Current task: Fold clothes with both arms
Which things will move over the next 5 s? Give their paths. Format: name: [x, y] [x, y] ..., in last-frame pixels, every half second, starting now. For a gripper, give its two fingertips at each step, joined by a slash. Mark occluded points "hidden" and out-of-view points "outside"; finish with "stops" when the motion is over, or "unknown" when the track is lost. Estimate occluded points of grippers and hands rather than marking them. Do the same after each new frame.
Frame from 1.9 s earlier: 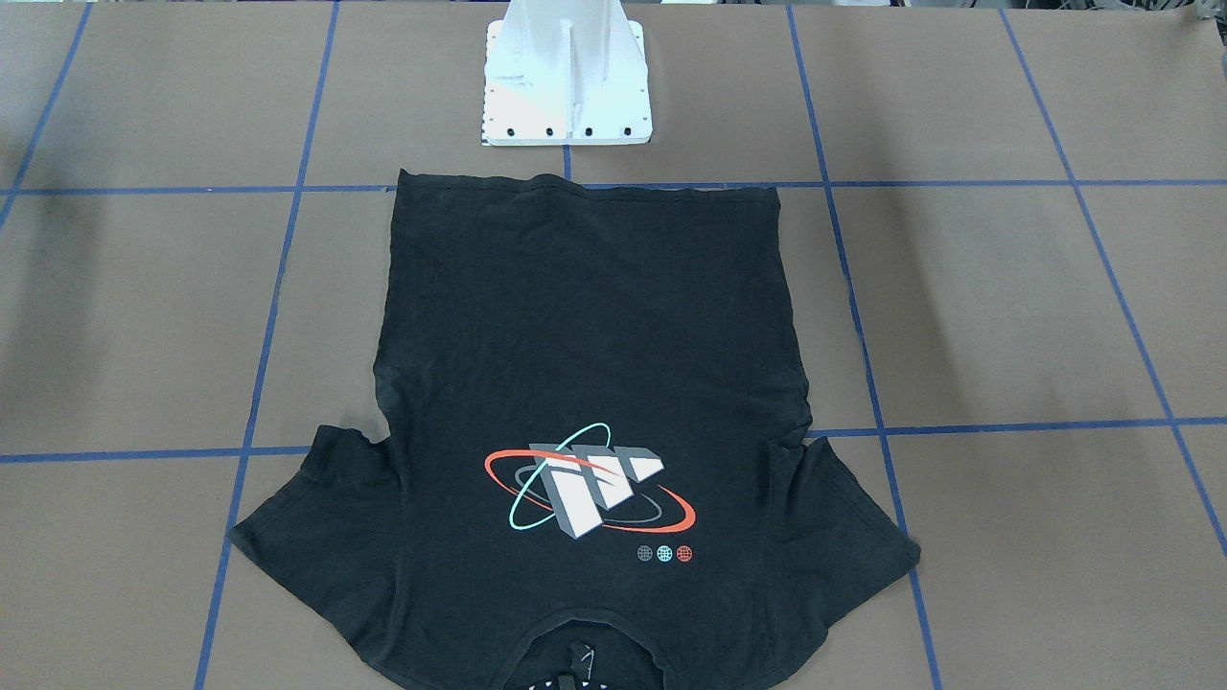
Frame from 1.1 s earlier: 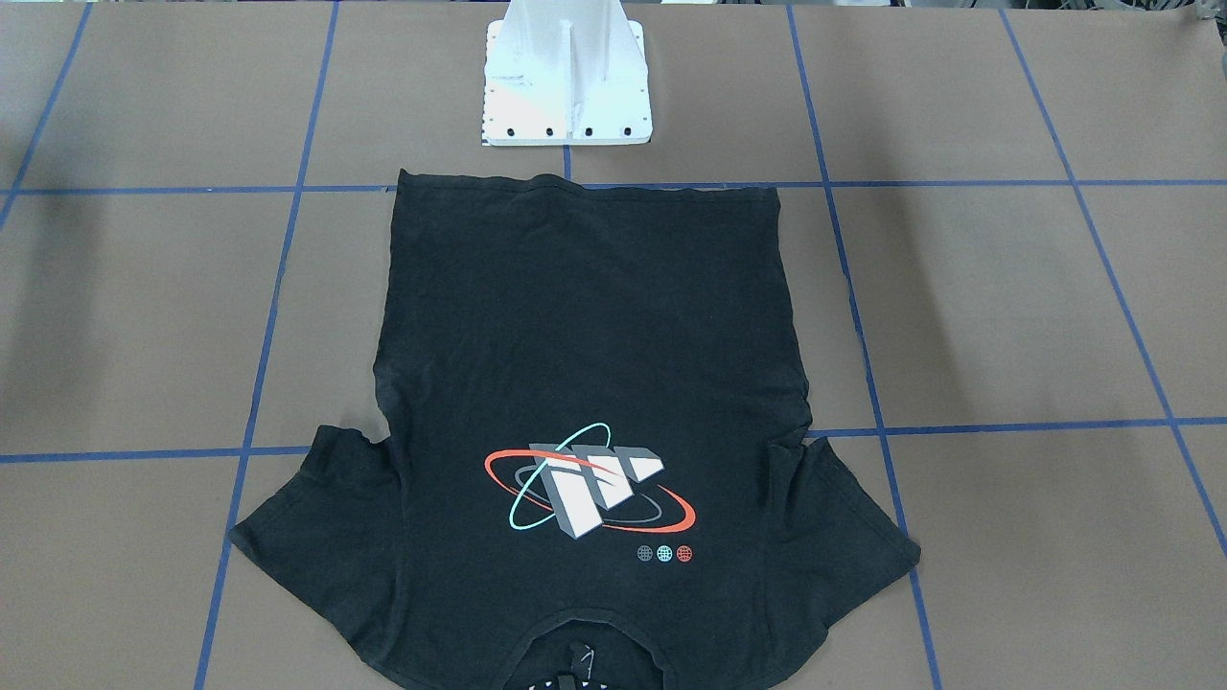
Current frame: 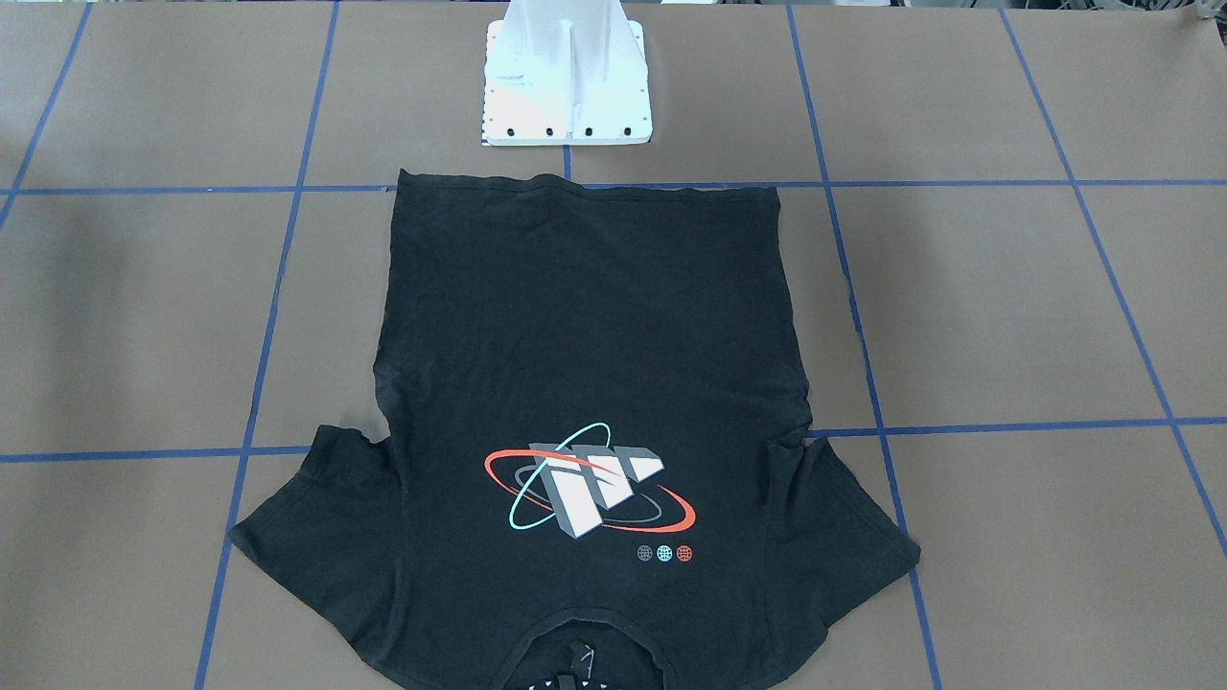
robot's left gripper: outside outside outside/[1131, 355] [1210, 398]/[1117, 353] stops
robot's right gripper: outside outside [146, 456]/[54, 476] [271, 513]/[195, 527] [277, 535]/[210, 545] [263, 542]/[221, 548] [246, 546]/[245, 546] [267, 553]/[266, 553] [379, 553]/[378, 553] [480, 549]/[479, 549] [514, 534]/[502, 532]

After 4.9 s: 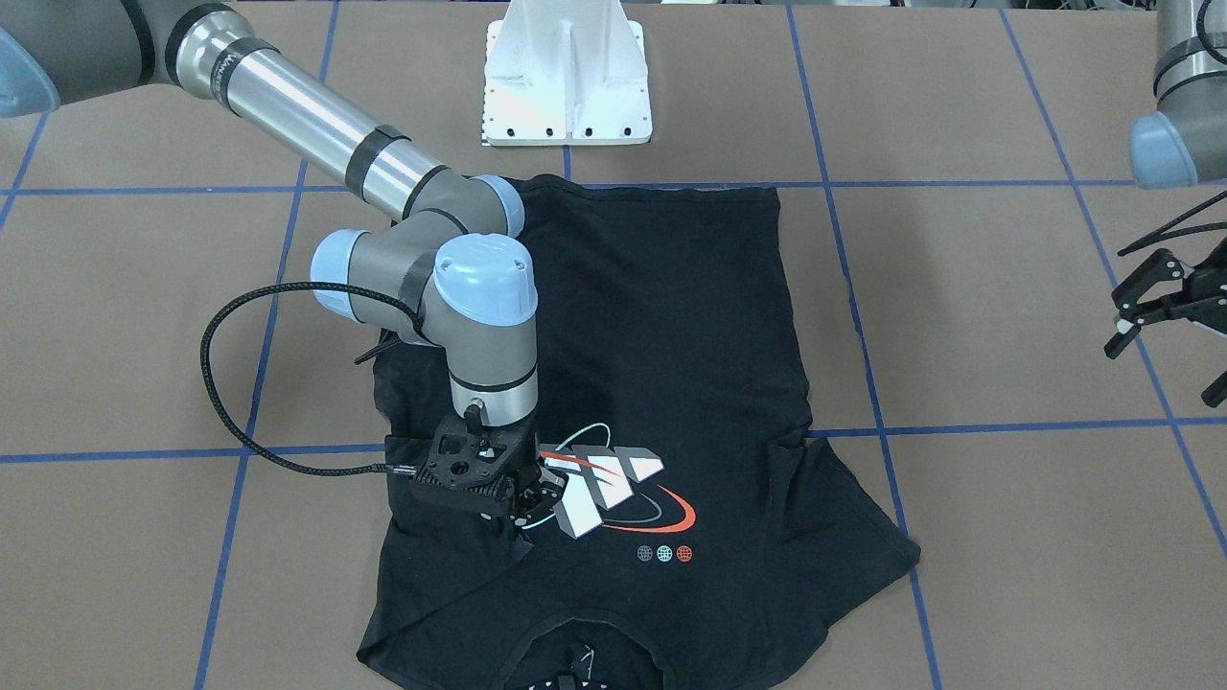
robot's left gripper: [1202, 402]/[1111, 357] [1195, 418]/[1105, 376] [1077, 480]/[992, 455] [982, 539]/[905, 527] [961, 558]/[890, 552] [949, 561]/[892, 557] [922, 554]/[882, 551] [922, 556]/[892, 554] [902, 556]/[902, 556] [875, 548]/[874, 548] [818, 539]/[817, 539]
robot's right gripper: [510, 535]/[504, 533] [517, 530]/[456, 522] [348, 442]/[255, 445] [167, 385]/[69, 399] [58, 354]/outside [36, 350]/outside stops

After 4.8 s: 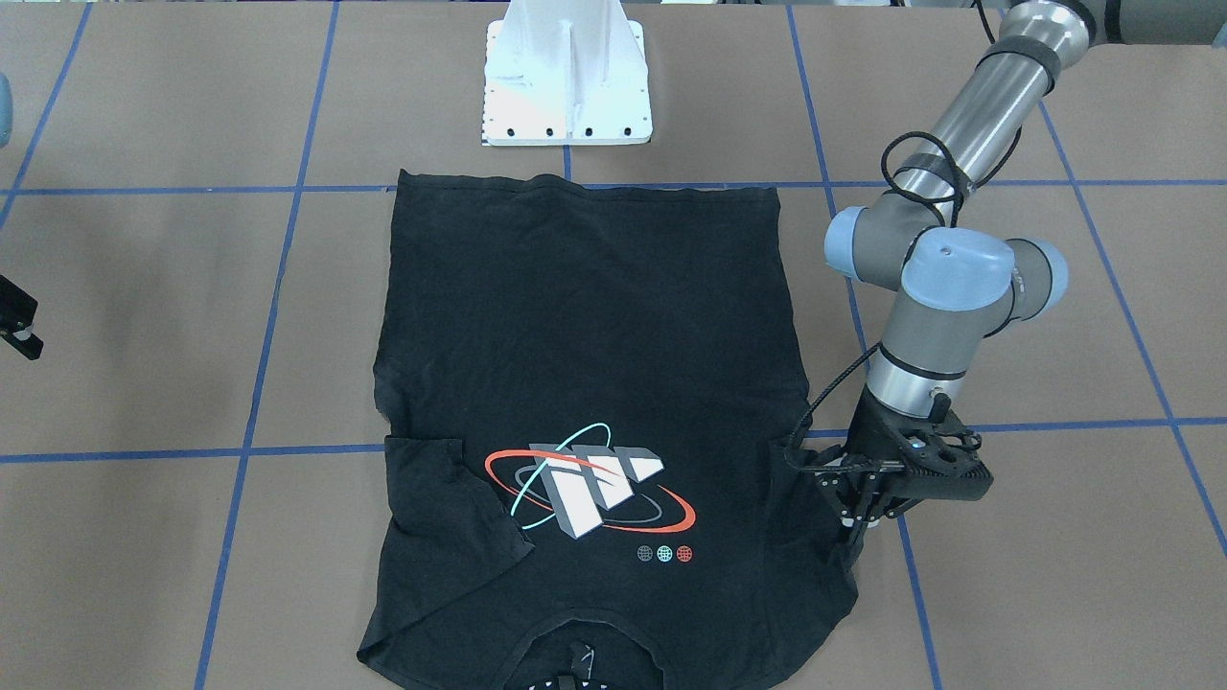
robot's left gripper: [849, 540]/[848, 540] [757, 549]/[757, 549] [702, 554]/[702, 554] [708, 550]/[674, 556] [768, 465]/[690, 458] [822, 332]/[744, 313] [828, 267]/[759, 249] [812, 225]/[751, 213] [793, 197]/[738, 189] [782, 198]/[743, 193] [782, 201]/[748, 196]
robot's right gripper: [36, 354]/outside [37, 354]/outside [38, 357]/outside [42, 360]/outside [101, 360]/[11, 375] [245, 307]/[166, 313] [338, 224]/[269, 226] [366, 179]/[302, 180] [379, 170]/[316, 172] stops

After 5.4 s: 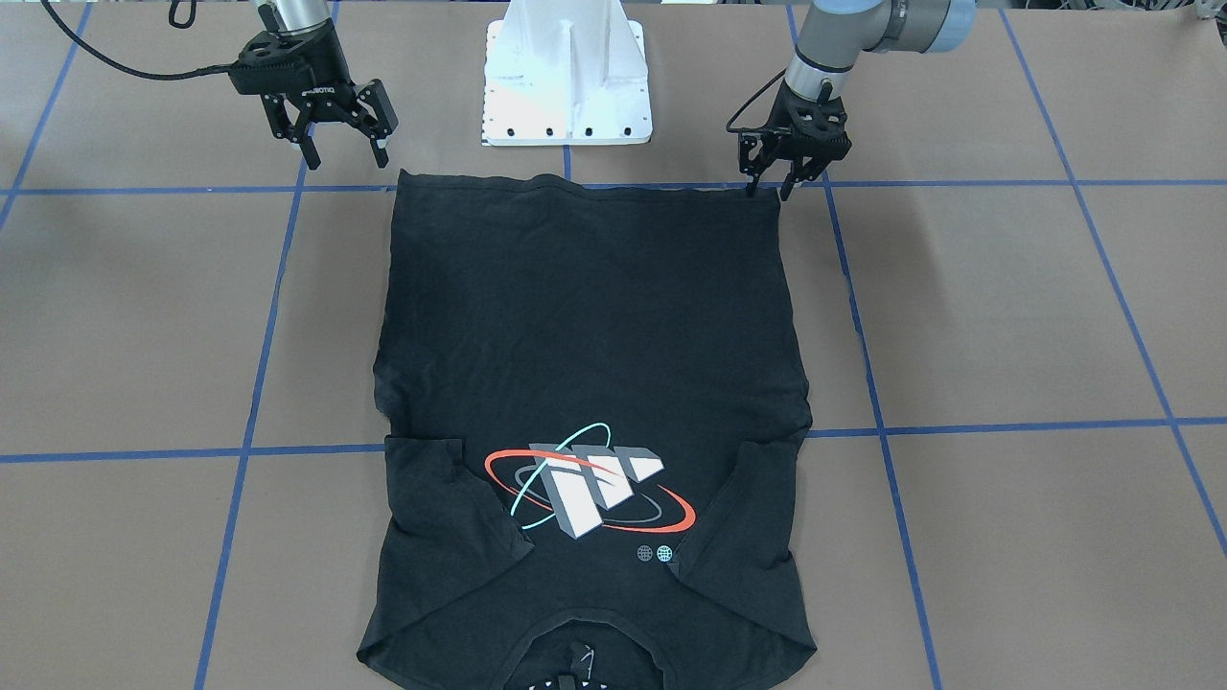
robot's left gripper: [781, 200]/[750, 196] [777, 196]/[750, 192] [777, 196]/[751, 193] [779, 194]/[755, 191] [773, 194]/[761, 192] [764, 191]/[764, 191] [760, 189]/[759, 189] stops
robot's right gripper: [382, 168]/[319, 170] [382, 168]/[319, 170] [382, 168]/[319, 170] [383, 168]/[320, 170] [385, 168]/[322, 170] [400, 171]/[338, 174] [438, 186]/[378, 188] [424, 184]/[380, 183] [413, 186]/[382, 184] [408, 185]/[393, 185] [408, 184]/[396, 184]

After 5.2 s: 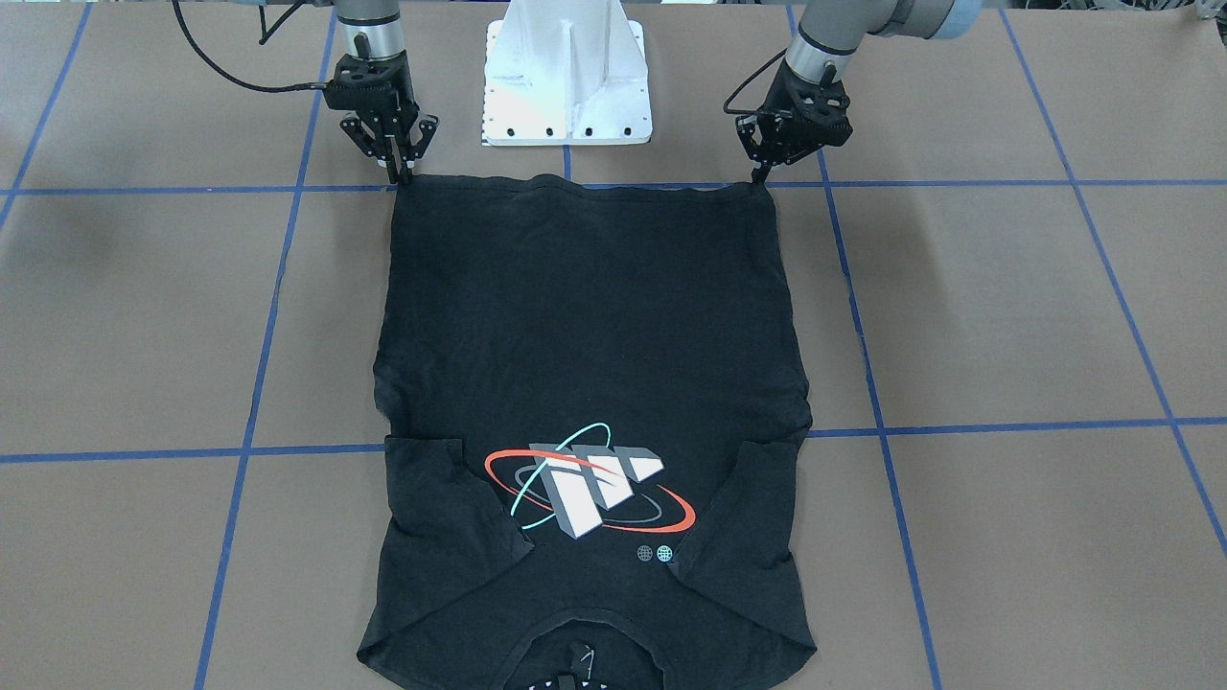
black printed T-shirt: [589, 439] [589, 439] [589, 439] [589, 439] [584, 375] [579, 310] [577, 297] [577, 333] [577, 370] [577, 391] [577, 395]
robot's left gripper: [756, 182]/[756, 182] [756, 182]/[756, 182] [755, 182]/[754, 182] [754, 177]/[754, 177] [765, 142]/[765, 142] [761, 46]/[761, 46] [747, 32]/[747, 32] [751, 180]/[751, 180] [800, 254]/[800, 254] [813, 358]/[813, 358] [813, 437]/[813, 437]
robot's right gripper: [409, 184]/[396, 184] [406, 184]/[398, 184] [403, 184]/[402, 184] [400, 184]/[399, 184] [379, 162]/[378, 162] [399, 41]/[398, 41] [387, 26]/[386, 26] [396, 147]/[395, 148] [336, 226]/[335, 226] [330, 311]/[329, 311] [333, 382]/[332, 381]

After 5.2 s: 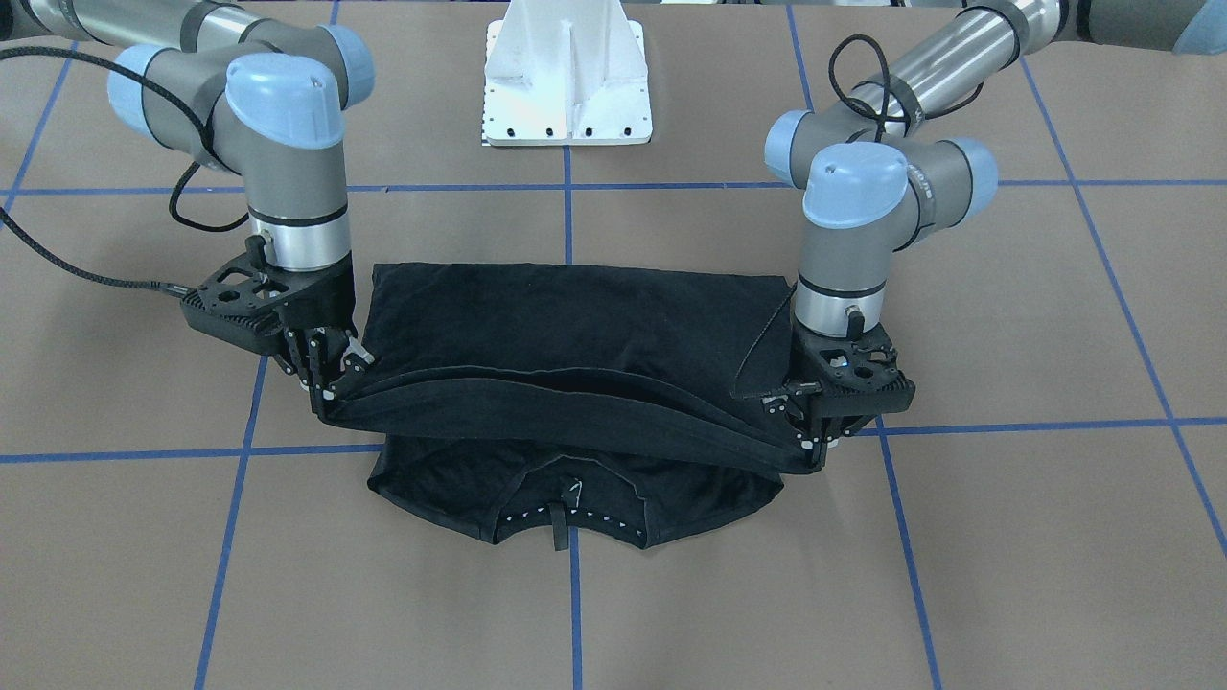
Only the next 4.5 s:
robot's left gripper: [815, 460]/[814, 460] [819, 491]/[818, 491] [818, 497]/[817, 497] [853, 472]/[795, 460] [869, 369]/[798, 345] [813, 318]/[753, 297] [812, 318]/[756, 300] [795, 319]/[758, 306] [779, 312]/[756, 304] [769, 307]/[767, 306]
robot's right gripper: [327, 409]/[326, 409] [323, 449]/[322, 449] [318, 455]/[316, 455] [332, 453]/[277, 441] [336, 388]/[257, 381] [331, 361]/[251, 357] stops

